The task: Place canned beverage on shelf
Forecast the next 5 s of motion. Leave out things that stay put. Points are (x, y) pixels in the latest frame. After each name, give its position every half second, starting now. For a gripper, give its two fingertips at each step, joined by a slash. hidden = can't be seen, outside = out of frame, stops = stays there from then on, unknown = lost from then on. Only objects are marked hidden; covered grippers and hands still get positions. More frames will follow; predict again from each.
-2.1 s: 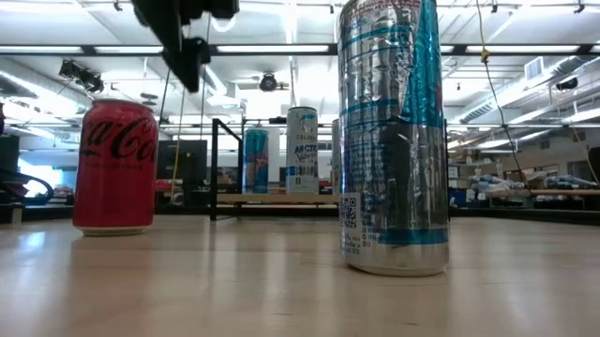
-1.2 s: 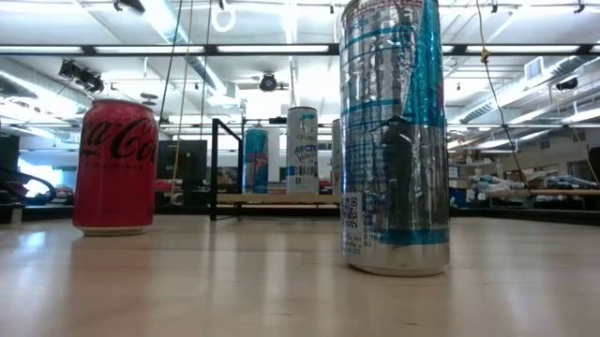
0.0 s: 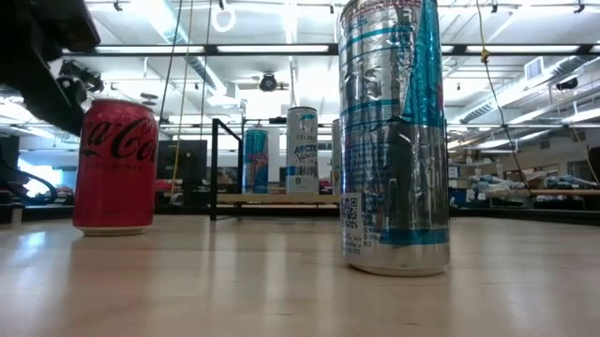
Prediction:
red Coca-Cola can: (115, 168) (120, 168) (143, 170) (164, 170) (209, 171) (259, 173) (292, 174) (320, 174) (325, 174) stops
robot's left gripper: (93, 137)/(68, 112) (106, 160)/(86, 138) (131, 155)/(116, 132) (155, 171)/(142, 150) (199, 180)/(189, 157) (245, 171)/(241, 148) (283, 171)/(284, 149) (315, 146)/(319, 124) (319, 131)/(321, 109) (296, 87)/(293, 60) (260, 52)/(260, 26)
robot's right gripper: (372, 3)/(361, 32) (372, 3)/(361, 32) (372, 3)/(361, 32) (372, 3)/(361, 32) (372, 3)/(361, 32) (372, 3)/(361, 32) (372, 3)/(361, 32) outside/(361, 29) outside/(359, 31) (389, 37)/(373, 75) (363, 67)/(345, 98)

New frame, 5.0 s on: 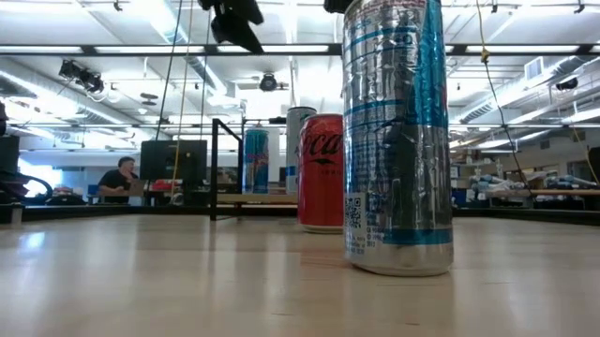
red Coca-Cola can: (325, 174) (325, 174) (325, 174) (325, 174) (332, 152) (348, 97) hidden hidden hidden hidden hidden
robot's left gripper: (260, 52)/(260, 26) (235, 69)/(236, 50) (245, 73)/(247, 55) (250, 75)/(252, 58) stops
robot's right gripper: (363, 67)/(345, 98) (336, 96)/(321, 114) (329, 118)/(317, 129) (327, 136)/(317, 142) (323, 134)/(317, 139) (349, 66)/(340, 75) (395, 60)/(392, 64) (398, 97)/(394, 102) (403, 124)/(400, 127) (403, 130)/(400, 132) (398, 139)/(396, 140)

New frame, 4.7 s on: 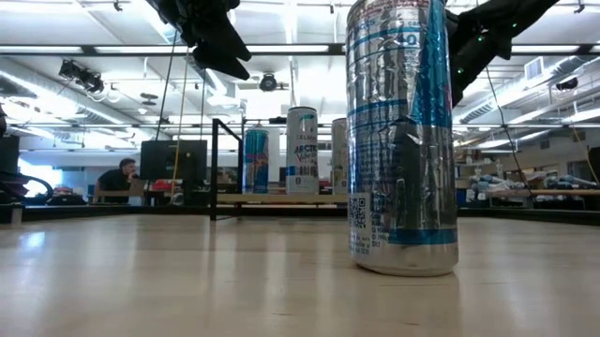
robot's left gripper: (248, 77)/(249, 61) (248, 77)/(249, 61) (248, 77)/(249, 61) (248, 77)/(249, 61) (247, 79)/(249, 62) (248, 75)/(249, 56) (208, 45)/(209, 13) (158, 47)/(169, 10) (83, 31)/outside outside outside
robot's right gripper: (400, 130)/(398, 132) (399, 128)/(398, 129) (404, 66)/(398, 84) outside/(398, 34) outside/(385, 9) outside/(385, 16) outside/(390, 18) outside/(391, 19) outside/(387, 9) outside/(390, 12) outside

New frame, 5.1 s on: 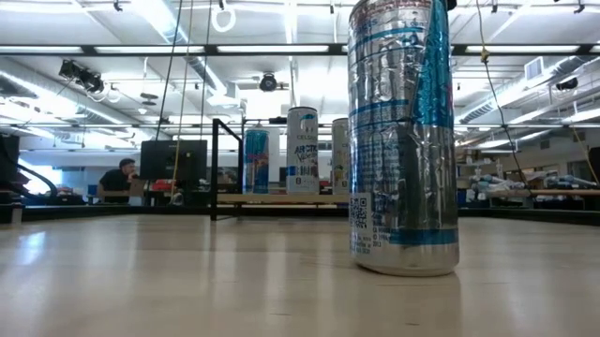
white and yellow Celsius can: hidden hidden hidden hidden hidden hidden hidden (38, 140) (153, 152) (162, 152) (163, 153)
robot's left gripper: outside outside outside outside outside outside outside (73, 91)/(56, 68) (172, 113)/(160, 95) stops
robot's right gripper: outside outside outside outside/(395, 5) outside/(395, 5) outside/(395, 5) outside/(395, 4) outside/(395, 3) outside/(395, 5) stops

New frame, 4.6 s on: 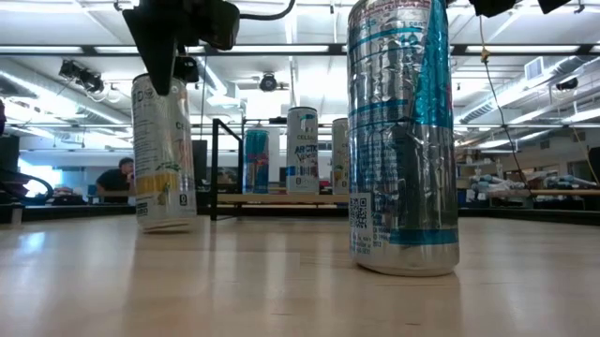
robot's left gripper: (173, 115)/(165, 97) (174, 116)/(165, 94) (182, 79)/(174, 47) (200, 29)/(195, 8) (182, 2)/outside outside outside outside stops
robot's right gripper: outside/(397, 9) outside/(397, 8) outside outside outside (230, 9)/(210, 25) (225, 20)/(207, 32) (191, 50)/(177, 58) (194, 56)/(177, 63) (186, 78)/(172, 82) (179, 83)/(167, 85)

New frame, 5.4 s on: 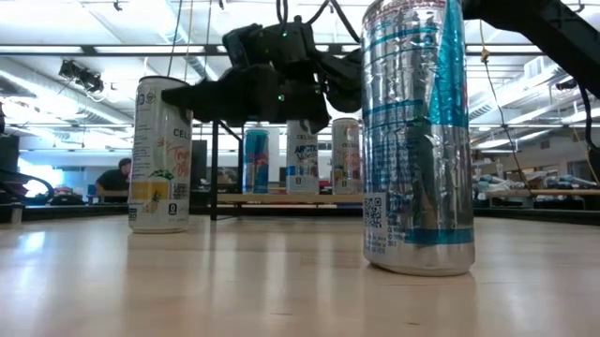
white and yellow Celsius can: (161, 155) (192, 116) (222, 76) (288, 16) (331, 14) (347, 56) (350, 110) (352, 136) (354, 142) (356, 148) (356, 151)
robot's right gripper: (169, 89)/(157, 94) (166, 94)/(161, 101) (218, 29)/(218, 39) outside outside (339, 29)/(352, 36) (343, 76)/(357, 81) (330, 110)/(345, 111) (343, 113)/(358, 116) (344, 119)/(358, 121) (342, 119)/(357, 121)

